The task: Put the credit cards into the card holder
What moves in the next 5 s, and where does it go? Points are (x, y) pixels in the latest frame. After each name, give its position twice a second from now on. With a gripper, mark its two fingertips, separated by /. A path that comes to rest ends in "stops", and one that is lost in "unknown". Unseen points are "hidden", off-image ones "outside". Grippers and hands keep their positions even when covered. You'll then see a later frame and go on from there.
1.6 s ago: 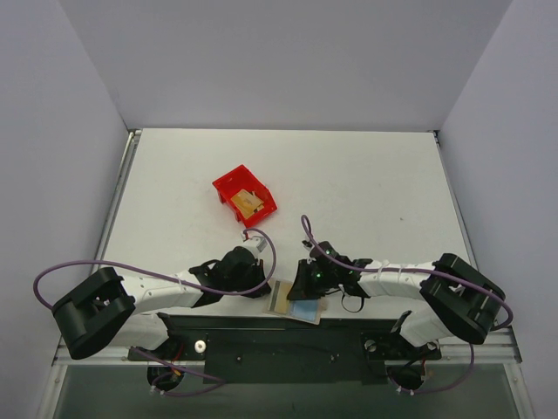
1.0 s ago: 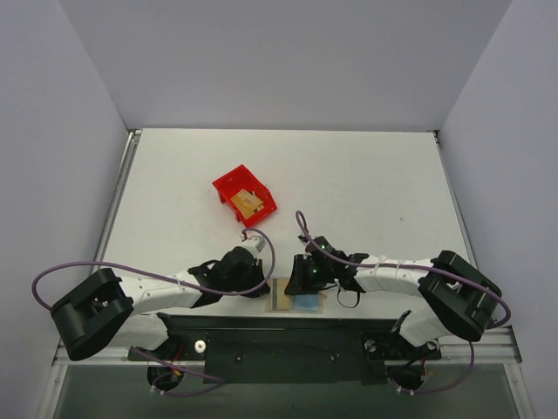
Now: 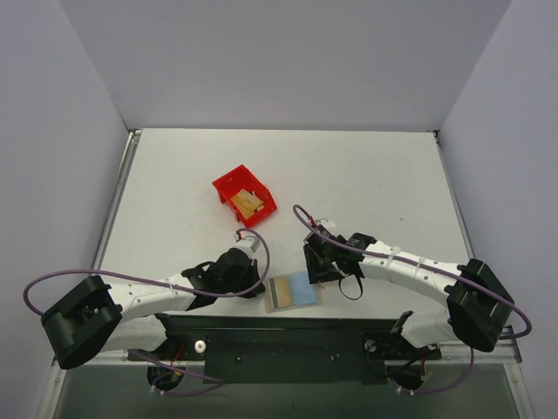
beige card holder: (293, 292) (293, 291) (295, 289) (301, 281) (287, 287) (285, 290) stops
robot's left gripper: (264, 288)/(264, 288) (263, 288)/(263, 288) (264, 289)/(264, 289) (264, 289)/(264, 289) (261, 289)/(261, 289) (257, 287)/(257, 287) (249, 285)/(249, 285) (247, 282)/(247, 282) (266, 275)/(266, 275) (286, 284)/(286, 284) (276, 297)/(276, 297)
robot's right gripper: (312, 280)/(324, 278) (319, 281)/(326, 280) (324, 271)/(325, 271) (309, 261)/(310, 261) (276, 274)/(277, 274) (270, 297)/(271, 296) (264, 310)/(272, 308) (267, 284)/(276, 279) (297, 269)/(311, 265) (298, 272)/(313, 269) (296, 274)/(311, 272)

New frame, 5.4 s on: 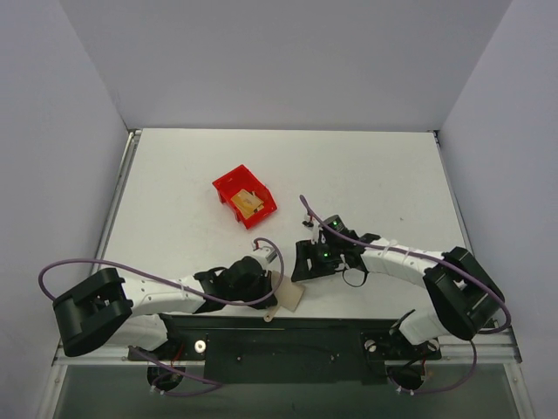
beige card holder: (286, 292) (287, 292) (287, 291) (305, 266) hidden hidden (305, 269) stops
robot's left gripper: (276, 302)/(276, 302) (278, 302)/(278, 302) (277, 301)/(277, 301) (265, 269)/(266, 269) (258, 269)/(259, 270) (255, 271)/(255, 271) (253, 272)/(254, 272) (268, 267)/(269, 267) (297, 265)/(297, 265) (304, 263)/(304, 263) (304, 265)/(304, 265)
robot's right gripper: (293, 279)/(307, 276) (285, 284)/(294, 283) (287, 286)/(289, 286) (306, 263)/(309, 263) (333, 250)/(336, 249) (316, 258)/(320, 256) (283, 270)/(298, 264) (331, 238)/(341, 239) (340, 252)/(344, 253) (336, 255)/(339, 256) (328, 254)/(332, 255)

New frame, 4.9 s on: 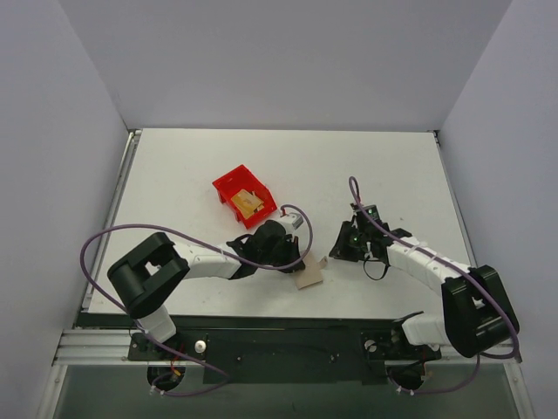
robot's right gripper: (331, 254)/(334, 256) (322, 254)/(325, 255) (312, 257)/(314, 259) (328, 255)/(331, 256) (321, 257)/(323, 258) (318, 260)/(319, 261) (313, 263)/(315, 264) (310, 265)/(312, 265) stops

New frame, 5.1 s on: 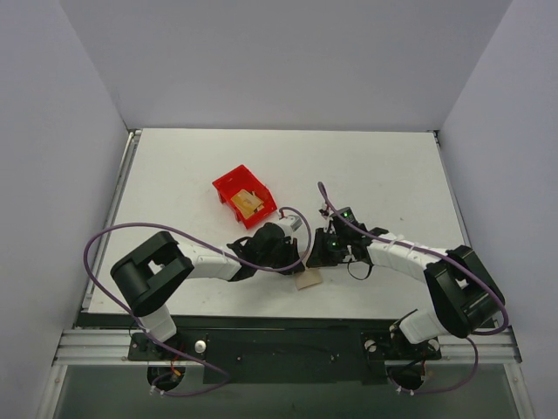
robot's left gripper: (303, 268)/(303, 268) (303, 268)/(303, 268) (304, 268)/(304, 268) (304, 268)/(304, 268) (304, 268)/(304, 268) (304, 268)/(304, 268) (304, 268)/(304, 268) (304, 268)/(304, 268) (302, 264)/(302, 264) (287, 269)/(287, 269) (287, 270)/(287, 270)

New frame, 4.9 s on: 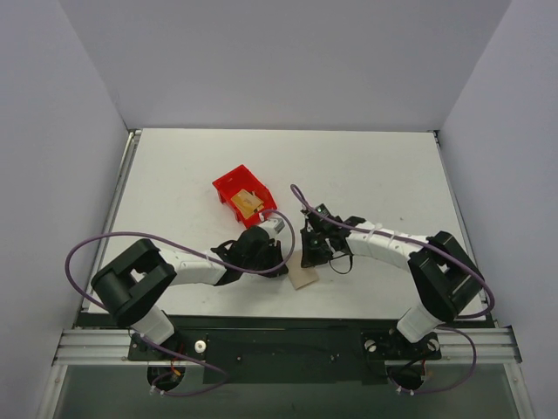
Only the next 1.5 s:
robot's left gripper: (287, 270)/(287, 270) (287, 270)/(287, 270) (279, 252)/(279, 252) (217, 235)/(242, 235)
robot's right gripper: (302, 266)/(305, 265) (302, 266)/(305, 265) (300, 246)/(307, 245) (328, 247)/(356, 248)

